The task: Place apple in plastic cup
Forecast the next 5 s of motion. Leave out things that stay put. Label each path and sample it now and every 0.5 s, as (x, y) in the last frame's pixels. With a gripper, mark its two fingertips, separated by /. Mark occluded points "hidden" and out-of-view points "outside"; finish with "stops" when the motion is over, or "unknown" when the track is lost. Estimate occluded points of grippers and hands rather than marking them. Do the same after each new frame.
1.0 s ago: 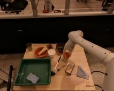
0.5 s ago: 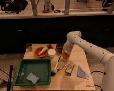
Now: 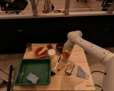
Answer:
robot's right gripper: (67, 55)/(61, 52) (70, 56)/(60, 50) stops

